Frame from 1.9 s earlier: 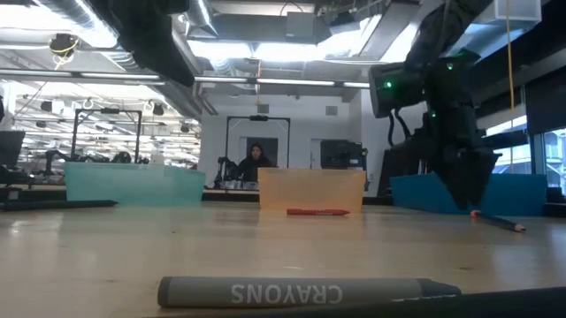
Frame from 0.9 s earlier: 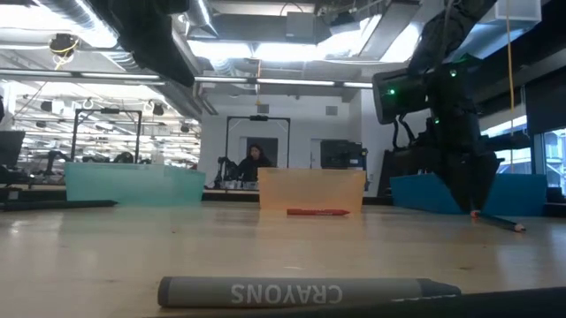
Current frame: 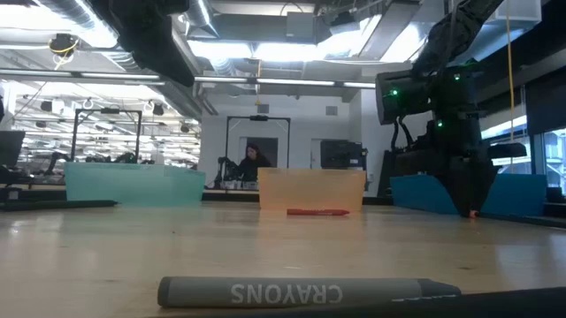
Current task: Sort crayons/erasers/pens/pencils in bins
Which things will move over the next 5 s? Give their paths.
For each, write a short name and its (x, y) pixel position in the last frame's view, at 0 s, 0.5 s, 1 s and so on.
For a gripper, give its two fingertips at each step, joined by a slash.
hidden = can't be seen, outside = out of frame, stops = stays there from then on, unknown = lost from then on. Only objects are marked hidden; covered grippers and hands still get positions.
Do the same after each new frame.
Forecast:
green pencil with orange eraser: (525, 220) (525, 220) (504, 213) (415, 164) (326, 116) (320, 150) (314, 167) (313, 170) hidden hidden hidden
robot's right gripper: (467, 222)/(475, 220) (468, 221)/(473, 220) (433, 204)/(438, 204) (347, 129)/(351, 130) (299, 88)/(301, 90) (297, 130)/(300, 131) (293, 150)/(296, 150) (293, 153)/(296, 154) (293, 153)/(296, 154) (292, 153)/(297, 154) (307, 129)/(310, 129)

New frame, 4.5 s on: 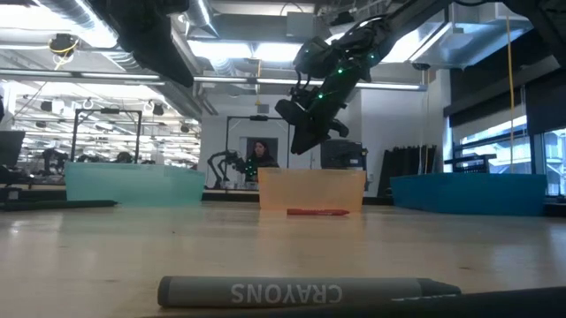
red crayon: (317, 212) (317, 212) (317, 212) (317, 212) (317, 212) (317, 212) (317, 212) (317, 212) (319, 212) (321, 212) (316, 190)
robot's left gripper: (191, 85)/(191, 83) (190, 86)/(190, 83) (187, 83)/(187, 80) (183, 79)/(182, 76) stops
robot's right gripper: (292, 153)/(297, 154) (307, 129)/(310, 129) (318, 139)/(316, 138) (317, 163)/(314, 162) (314, 170)/(313, 169) (317, 190)/(314, 188) (318, 209)/(316, 206) (320, 220)/(318, 217) (323, 221)/(322, 220) (319, 217)/(318, 216) (312, 197)/(311, 196)

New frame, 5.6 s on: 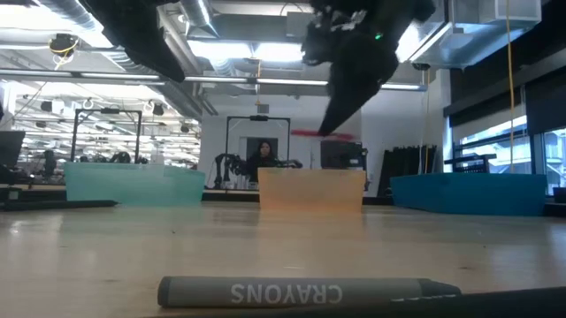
red crayon: (323, 134) (373, 97) (427, 119) (447, 146) hidden hidden hidden hidden hidden hidden hidden
robot's left gripper: (182, 80)/(180, 77) (182, 80)/(180, 77) (182, 80)/(180, 77) (182, 80)/(181, 77) (182, 80)/(181, 77) (182, 80)/(180, 77) (182, 80)/(180, 77) (162, 98)/(164, 95) (116, 119)/(121, 117) (72, 159)/(80, 158) (66, 188)/(74, 188)
robot's right gripper: (322, 136)/(322, 137) (373, 99)/(374, 100) (426, 122)/(427, 122) (445, 150)/(448, 150) (449, 182)/(452, 182) (448, 202)/(452, 201) (441, 203)/(451, 201) (416, 161)/(426, 161) (352, 83)/(354, 89) (358, 38)/(351, 46) (360, 34)/(353, 43)

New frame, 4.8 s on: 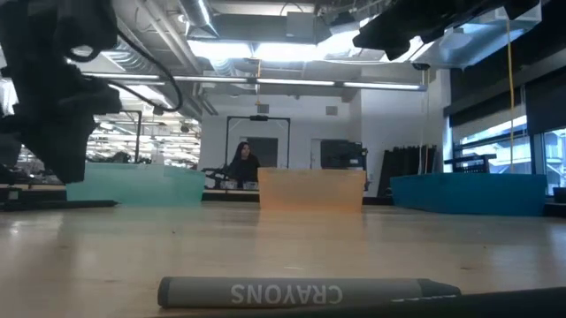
black pen: (58, 205) (58, 205) (58, 205) (56, 205) (59, 203) (69, 199) (79, 194) (107, 177) (162, 140) (218, 102) (190, 116)
robot's left gripper: (69, 182)/(77, 181) (58, 196)/(66, 196) (59, 197)/(68, 197) (48, 209)/(57, 210) (50, 211)/(53, 211) (48, 212)/(49, 212) (65, 200)/(65, 200) (101, 188)/(102, 187) (165, 154)/(166, 153) (217, 106)/(217, 105) (188, 118)/(189, 118)
robot's right gripper: (360, 34)/(353, 43) (360, 35)/(353, 43) (360, 35)/(353, 43) (361, 36)/(353, 45) (361, 36)/(353, 45) (361, 36)/(354, 45) (363, 39)/(355, 48) (363, 39)/(355, 48) (363, 40)/(355, 48) (363, 40)/(355, 48) (353, 57)/(351, 61)

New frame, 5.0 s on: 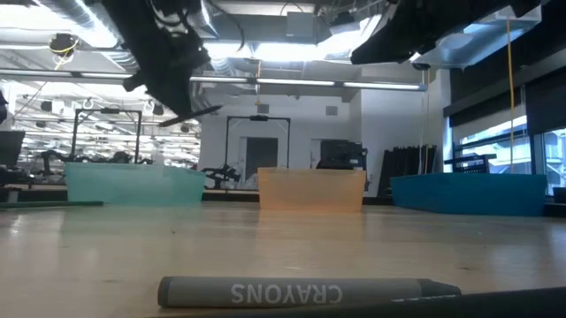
black pen: (190, 116) (156, 144) (148, 163) (146, 169) hidden hidden hidden hidden hidden hidden hidden
robot's left gripper: (188, 118)/(189, 118) (154, 145)/(155, 145) (145, 166)/(146, 167) (143, 174)/(144, 174) (142, 175)/(145, 175) (134, 181)/(137, 181) (134, 180)/(140, 181) (145, 168)/(152, 169) (134, 163)/(139, 162) (43, 176)/(51, 174) outside
robot's right gripper: (353, 57)/(351, 61) (352, 59)/(351, 63) (353, 59)/(351, 63) (353, 59)/(351, 63) (353, 59)/(351, 63) (353, 59)/(351, 63) (353, 59)/(351, 63) (353, 59)/(351, 63) (353, 60)/(352, 65) (357, 68)/(356, 72) (367, 96)/(366, 99)

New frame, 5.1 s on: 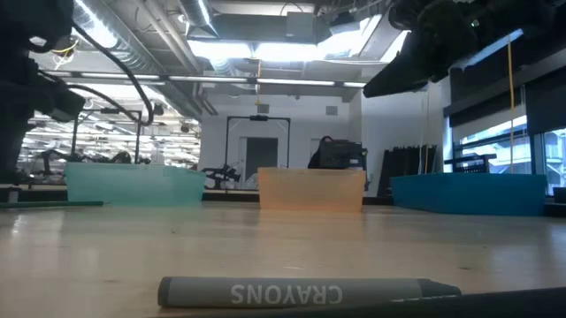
green pencil with orange eraser: (37, 205) (37, 205) (38, 205) (41, 205) (59, 199) (125, 159) (221, 95) (279, 85) (301, 126) (298, 139) (296, 151)
robot's left gripper: outside outside outside outside outside (75, 156)/(75, 156) (182, 110)/(182, 109) (263, 103)/(263, 103) (289, 148)/(289, 148) (286, 174)/(286, 174) (281, 176)/(282, 176)
robot's right gripper: (365, 92)/(364, 96) (358, 78)/(356, 82) (358, 78)/(356, 81) (358, 78)/(356, 81) (358, 78)/(356, 81) (358, 78)/(356, 81) (357, 79)/(356, 82) (355, 76)/(355, 79) stops

